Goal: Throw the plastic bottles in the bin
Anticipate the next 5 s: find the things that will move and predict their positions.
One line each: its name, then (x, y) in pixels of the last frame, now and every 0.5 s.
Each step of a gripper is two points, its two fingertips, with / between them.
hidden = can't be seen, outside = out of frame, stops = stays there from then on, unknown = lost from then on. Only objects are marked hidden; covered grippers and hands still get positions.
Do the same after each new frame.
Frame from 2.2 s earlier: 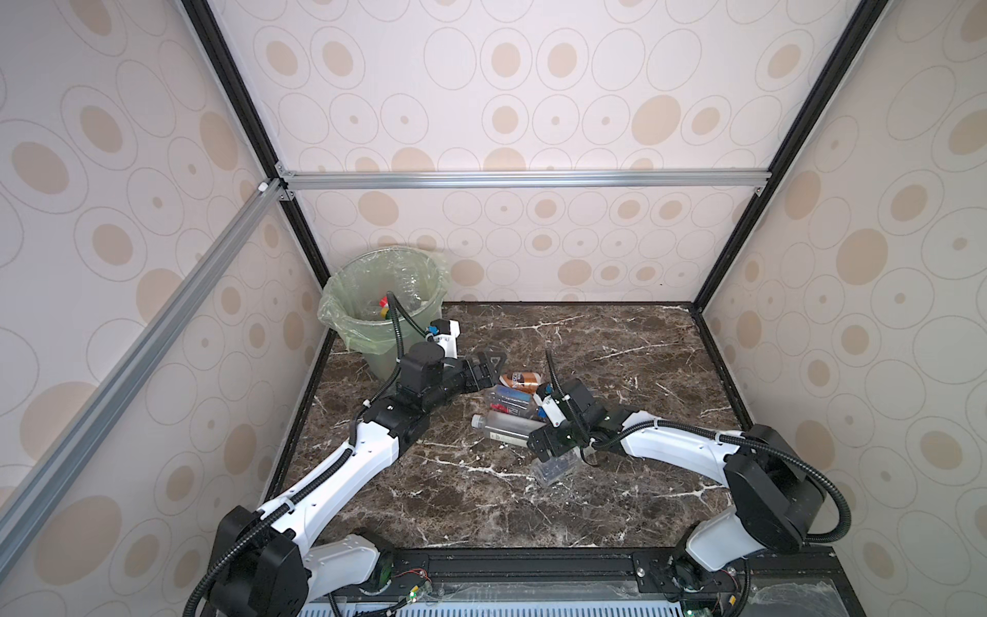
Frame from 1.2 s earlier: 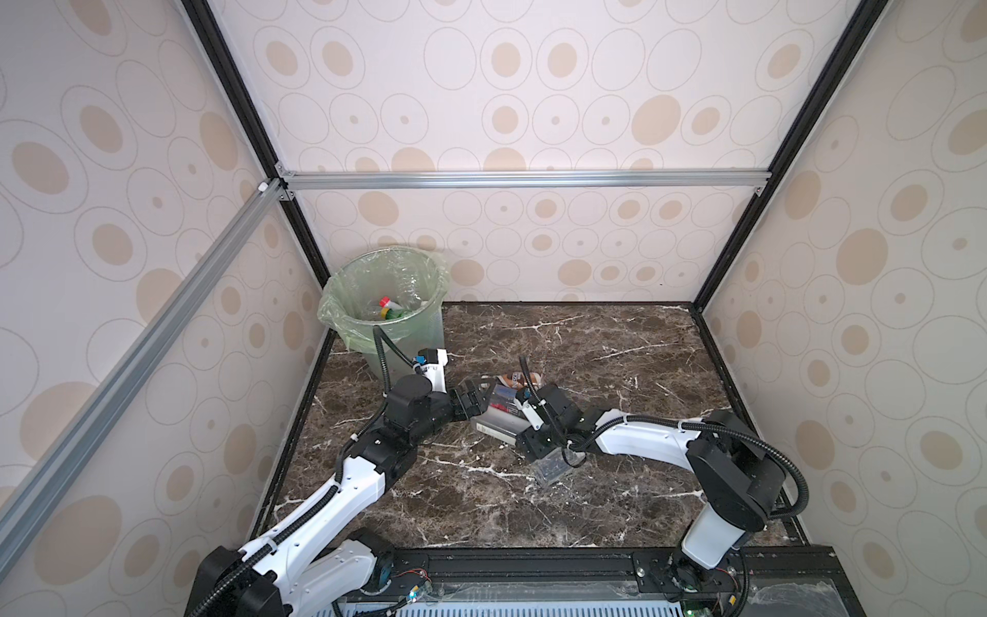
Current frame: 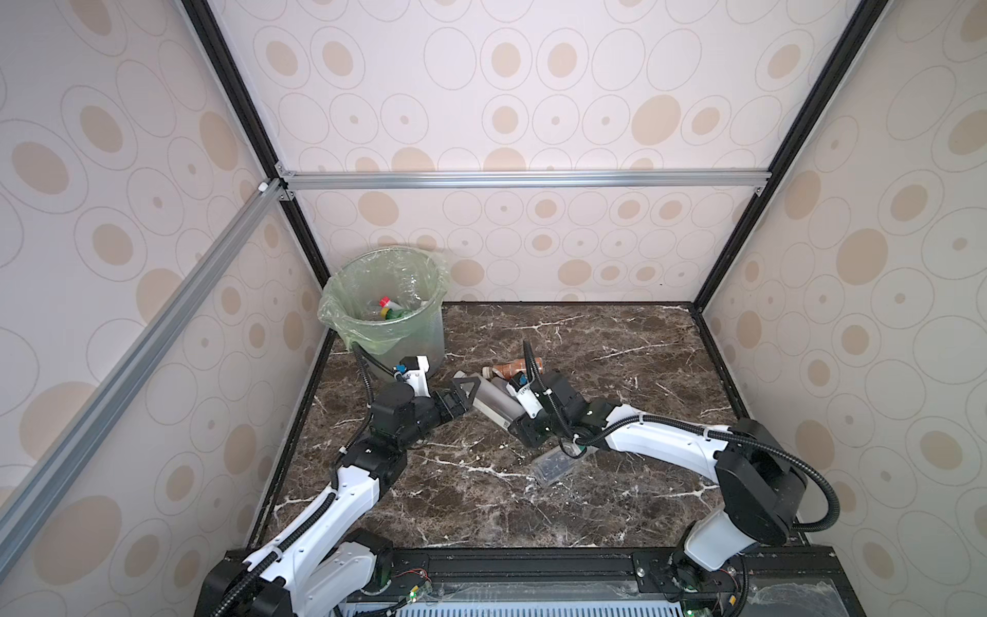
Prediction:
clear square bottle with white cap: (492, 400) (488, 382) (486, 371) (486, 365) (482, 344) (456, 283) hidden hidden hidden hidden hidden
robot's left gripper: (454, 394)/(478, 381) (455, 386)/(477, 372) (460, 371)/(480, 357) (472, 361)/(484, 353) (471, 341)/(486, 335) (442, 272)/(466, 269) (370, 221)/(399, 218) (334, 203)/(365, 200) (380, 235)/(427, 234) (411, 251)/(457, 247) (470, 317)/(510, 318)
robot's right gripper: (511, 430)/(527, 416) (509, 413)/(526, 399) (505, 404)/(522, 390) (502, 404)/(519, 390) (504, 398)/(535, 374) (503, 351)/(540, 327) (486, 322)/(525, 298) (488, 311)/(526, 290) (497, 327)/(532, 309) (523, 332)/(559, 318) (538, 374)/(573, 363)

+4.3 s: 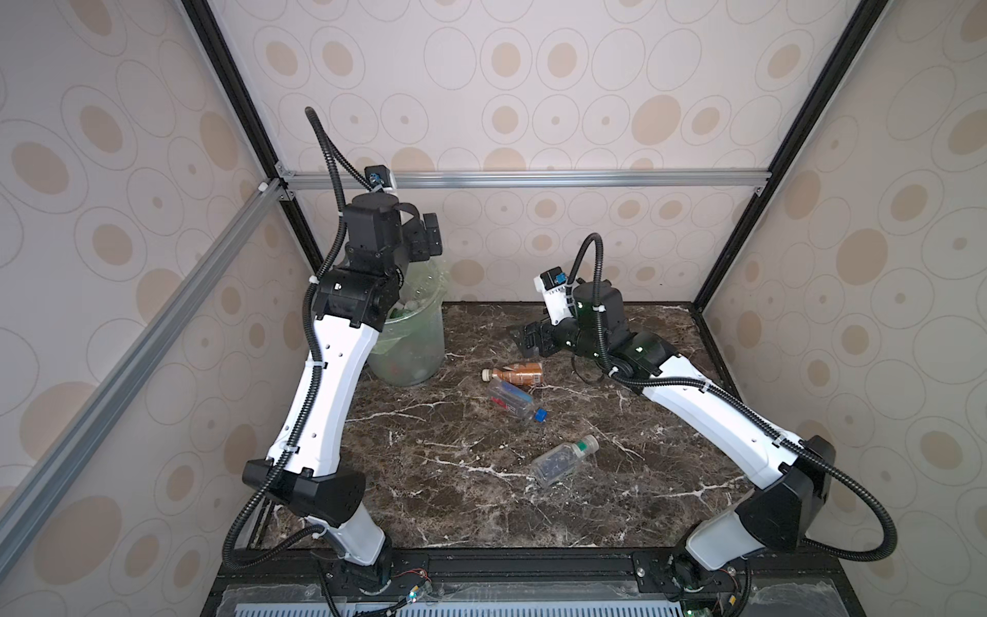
blue-labelled bottle with blue cap: (517, 400) (517, 400) (517, 400) (517, 400) (516, 399) (514, 396) (509, 375) (506, 352) (478, 314) (440, 271) (379, 239)
robot's left gripper: (380, 225)/(431, 220) (459, 302)/(499, 301) (472, 345)/(510, 345) (470, 373)/(505, 371) (468, 377)/(502, 373) (465, 382)/(497, 375) (470, 370)/(501, 361) (476, 353)/(505, 344) (489, 333)/(505, 328) (413, 246)/(434, 240) (349, 234)/(377, 219)
robot's right gripper: (509, 328)/(544, 312) (535, 359)/(570, 347) (532, 389)/(565, 379) (515, 413)/(546, 401) (511, 415)/(536, 404) (514, 418)/(530, 410) (511, 400)/(527, 392) (507, 381)/(524, 374) (501, 376)/(520, 368) (506, 357)/(539, 342) (510, 364)/(543, 349)

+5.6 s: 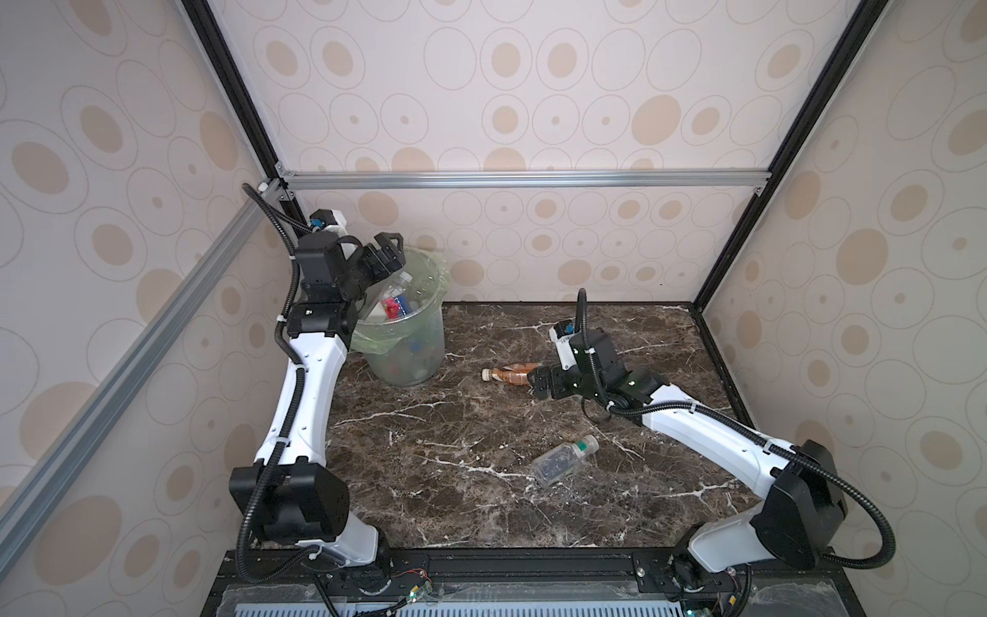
clear bottle with green neck band: (563, 460) (563, 460) (558, 458) (550, 452) (545, 410) (541, 381) (544, 364) (537, 364) (456, 306) (375, 248) (382, 289)
robot's left gripper: (368, 257)/(402, 239) (455, 278)/(494, 275) (486, 338)/(523, 340) (481, 341)/(518, 342) (483, 335)/(521, 335) (503, 324)/(535, 322) (512, 327)/(538, 323) (525, 326)/(538, 324) (456, 251)/(470, 247) (346, 209)/(360, 200) (371, 256)/(404, 237)
robot's right gripper: (529, 376)/(566, 366) (569, 432)/(609, 432) (543, 453)/(581, 457) (532, 448)/(562, 449) (532, 419)/(554, 416) (527, 390)/(549, 384) (529, 365)/(551, 361) (518, 362)/(542, 357) (535, 343)/(572, 338) (528, 352)/(563, 347) (524, 358)/(559, 354)

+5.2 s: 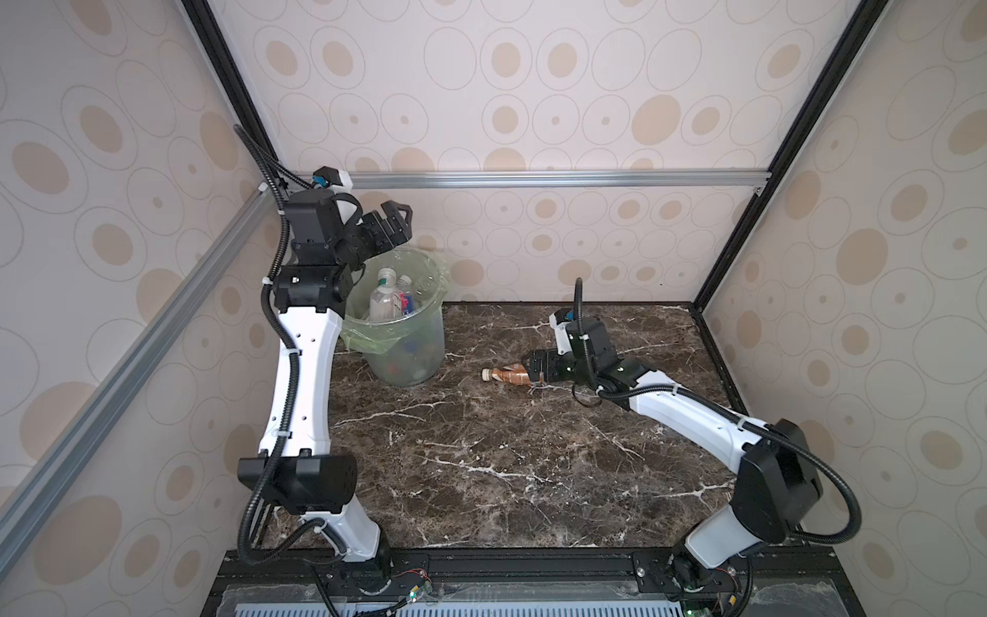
clear bottle with green neck band: (384, 302) hidden hidden (366, 310) (367, 312) (367, 312) (367, 312) hidden (367, 312) stops
brown bottle with cream cap: (514, 375) (513, 375) (512, 374) (514, 368) (519, 346) (525, 331) (525, 322) (486, 282) (423, 276) (396, 299) (395, 301)
robot's left gripper: (372, 228)/(410, 212) (449, 306)/(486, 300) (448, 329)/(484, 322) (452, 334)/(487, 326) (469, 329)/(500, 317) (496, 308)/(525, 296) (511, 303)/(523, 297) (492, 261)/(505, 257) (355, 202)/(367, 194) (352, 251)/(384, 230) (397, 332)/(439, 331)
robot's right gripper: (524, 359)/(558, 356) (508, 355)/(539, 346) (510, 385)/(536, 373) (516, 391)/(532, 383) (523, 360)/(540, 354) (522, 363)/(538, 357) (519, 350)/(535, 345) (526, 339)/(555, 328) (527, 349)/(557, 339) (526, 354)/(556, 345) (612, 363)/(655, 366)

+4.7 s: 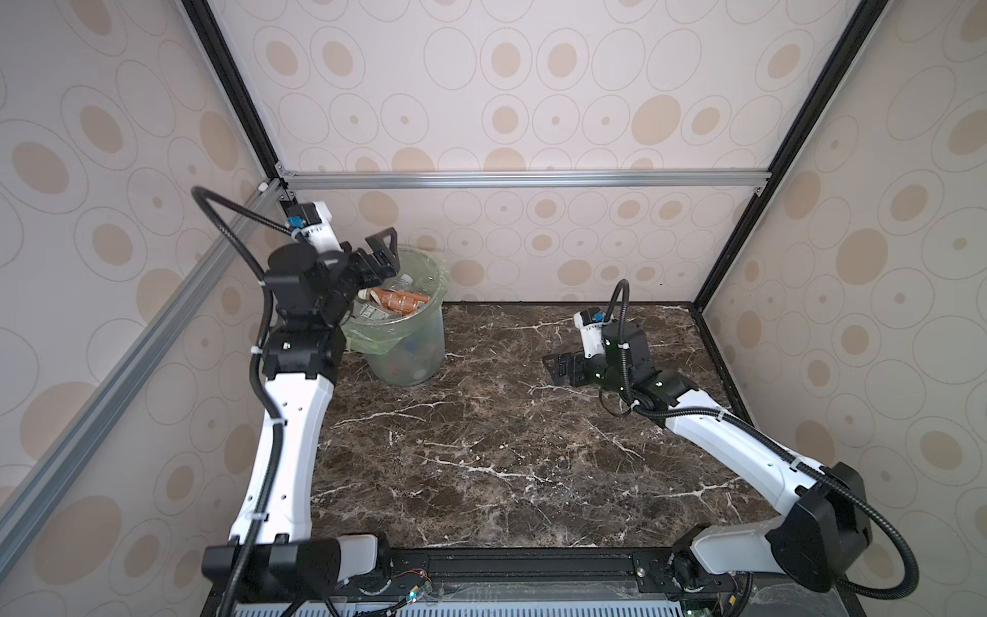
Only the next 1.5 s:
robot's left gripper: (352, 246)/(395, 233) (375, 384)/(416, 377) (359, 396)/(401, 388) (362, 390)/(403, 383)
robot's right gripper: (545, 358)/(580, 351) (628, 392)/(672, 395) (628, 389)/(670, 390) (639, 391)/(680, 396)

